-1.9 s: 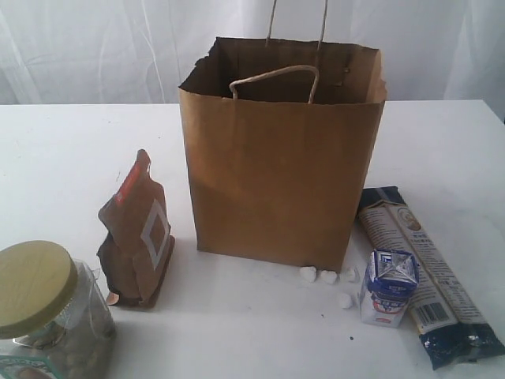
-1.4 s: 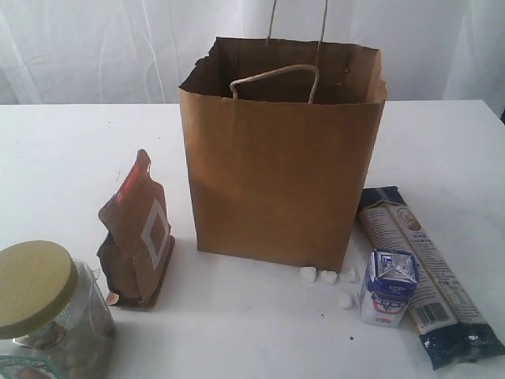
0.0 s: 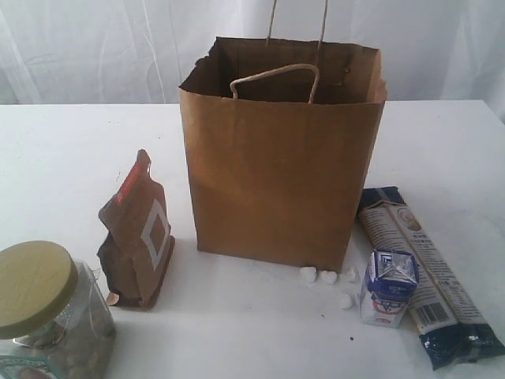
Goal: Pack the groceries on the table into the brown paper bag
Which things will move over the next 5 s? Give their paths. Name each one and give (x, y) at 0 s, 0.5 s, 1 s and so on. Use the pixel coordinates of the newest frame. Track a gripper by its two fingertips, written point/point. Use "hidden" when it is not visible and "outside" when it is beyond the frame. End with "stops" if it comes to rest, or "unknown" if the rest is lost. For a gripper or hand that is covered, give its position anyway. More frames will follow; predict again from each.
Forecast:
left gripper: outside outside outside outside outside outside (19, 224)/(33, 207) (17, 231)/(31, 211) (26, 260)/(34, 225) (34, 290)/(38, 240) (33, 330)/(36, 261)

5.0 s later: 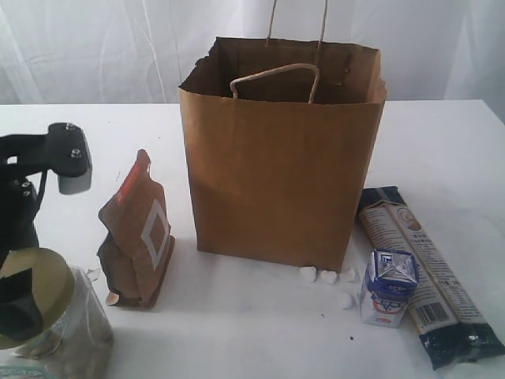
clear nut jar with gold lid: (47, 328) (36, 338) (35, 336) (87, 218) (138, 101) (200, 6) (297, 2) (304, 10) (307, 25) (312, 36) (316, 47)
brown pouch with orange label: (137, 235) (137, 235) (137, 235) (142, 235) (148, 234) (153, 234) stops
left gripper: (33, 330)/(36, 261) (13, 365)/(17, 280) (16, 360)/(17, 278) outside outside outside outside outside outside outside (365, 8)/(355, 0)

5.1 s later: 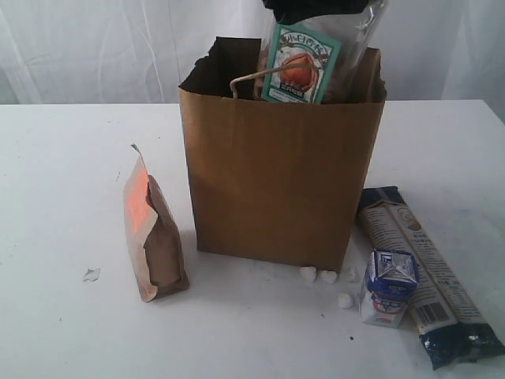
clear nut jar with gold lid: (317, 49) (304, 79) (290, 125) (290, 135) (290, 145) (290, 147) (290, 145) (290, 144) (300, 120) (278, 145) (278, 147)
left gripper: (365, 8)/(355, 0) (335, 65)/(331, 28) (309, 120)/(314, 67) (310, 125)/(310, 75) (311, 131)/(306, 82) (312, 130)/(304, 83) (312, 126)/(304, 81) (312, 123)/(304, 79) (339, 87)/(320, 54) (305, 117)/(292, 79) (305, 121)/(290, 81)

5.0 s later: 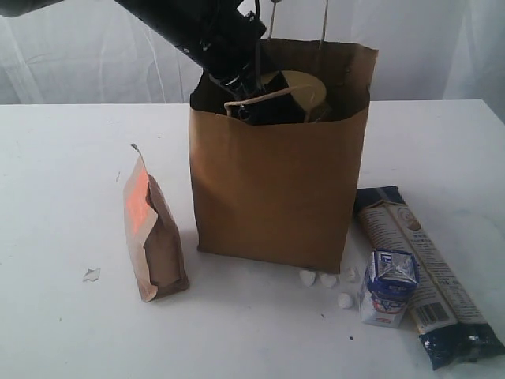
clear nut jar with gold lid: (278, 147) (280, 148) (280, 147) (280, 146) (280, 147) (280, 147) (285, 148) (287, 151) (290, 154) stops
left gripper: (305, 121)/(290, 81) (308, 122)/(290, 81) (307, 121)/(290, 80) (306, 119)/(289, 79) (306, 118)/(289, 79) (306, 118)/(289, 79) (311, 106)/(298, 69) (312, 92)/(301, 60) (311, 71)/(306, 50) (260, 48)/(272, 30) (128, 35)/(143, 19)
right gripper: outside outside outside outside (295, 51)/(295, 39) (272, 66)/(272, 55) (268, 80)/(268, 69) (280, 64)/(280, 55) (311, 21)/(310, 16) outside outside

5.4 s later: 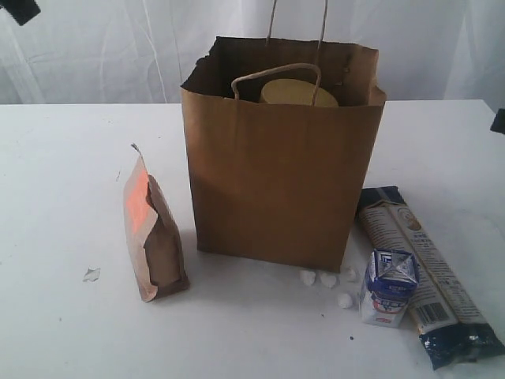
brown pouch with orange label: (153, 234) (153, 234) (153, 234) (153, 234) (153, 234) (153, 234) (153, 234) (153, 234) (153, 234) (148, 160) (143, 86)
left gripper: (22, 24)/(39, 11) outside (27, 191)/(16, 167) (25, 222)/(18, 183) (36, 184)/(47, 134) (122, 193)/(151, 160) (167, 192)/(171, 165) (190, 195)/(179, 172) (179, 201)/(169, 180) outside outside

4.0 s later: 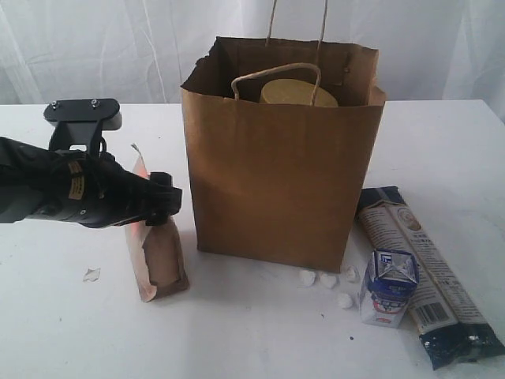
brown pouch with orange label: (153, 234) (148, 160) (143, 86) (164, 25) (259, 2) (311, 4) (321, 18) (314, 38) (260, 38) (246, 28) (236, 43)
left gripper: (179, 201)/(169, 180) outside outside outside outside outside outside (320, 6)/(314, 0) (273, 10)/(267, 2) (264, 3)/(257, 0) (263, 13)/(256, 6)

